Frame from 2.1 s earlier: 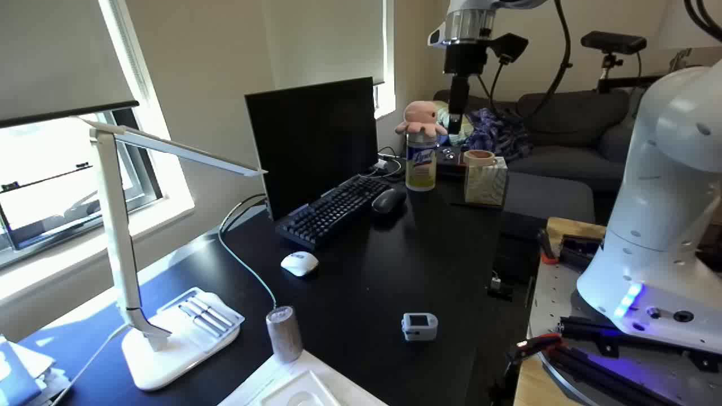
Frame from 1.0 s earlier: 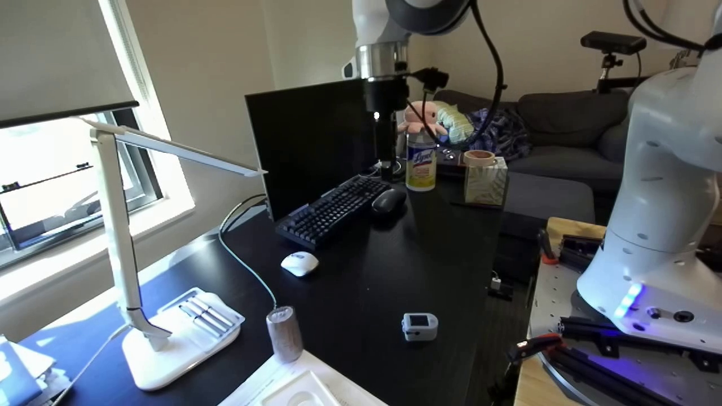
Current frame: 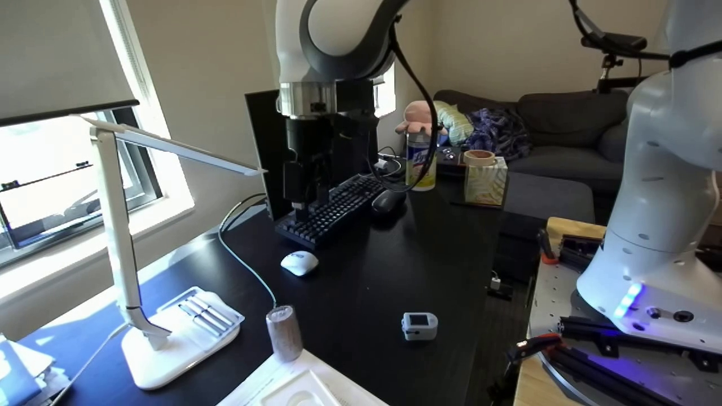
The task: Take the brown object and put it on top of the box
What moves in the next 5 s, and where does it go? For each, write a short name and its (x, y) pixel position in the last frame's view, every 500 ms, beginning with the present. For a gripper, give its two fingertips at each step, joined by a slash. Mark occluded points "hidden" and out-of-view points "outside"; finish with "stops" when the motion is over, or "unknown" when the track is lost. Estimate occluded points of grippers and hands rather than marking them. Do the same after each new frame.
brown wooden cylinder: (284, 334) (284, 334) (284, 334) (284, 334) (287, 336) (315, 311) (369, 259) (394, 244) (410, 227) (444, 199) (476, 151)
gripper: (324, 205)/(304, 221) (333, 251)/(318, 276) (312, 281)/(295, 309) (290, 309)/(270, 339) (285, 325)/(272, 345) (301, 310)/(291, 323) (369, 250)/(360, 261) (391, 240)/(384, 252) (403, 224)/(394, 233) (446, 195)/(435, 202) (480, 140)/(470, 144)

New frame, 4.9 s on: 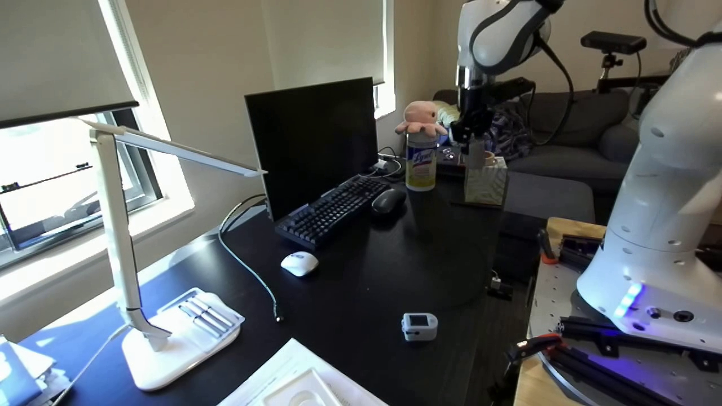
brown wooden cylinder: (475, 155) (481, 127) (465, 147) (474, 145) (467, 139) (483, 138) (493, 139) (494, 140) (493, 144) (495, 150) (495, 150)
gripper: (477, 148)/(466, 153) (483, 119)/(474, 122) (462, 148)/(455, 150) (474, 142)/(468, 145) (467, 134)/(462, 138) (482, 135)/(477, 138) (497, 136)/(491, 138) (493, 138)/(486, 140) (492, 141)/(485, 143) (491, 142)/(478, 145) (481, 133)/(465, 137)

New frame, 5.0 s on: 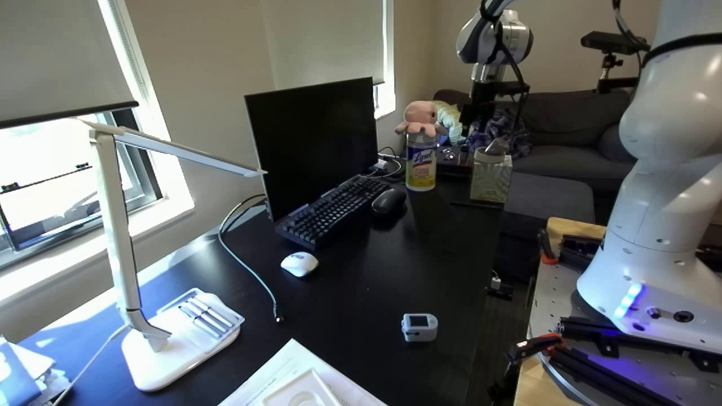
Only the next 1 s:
gripper: (481, 133)/(465, 137) (450, 137)/(440, 143) (426, 169)/(419, 180)

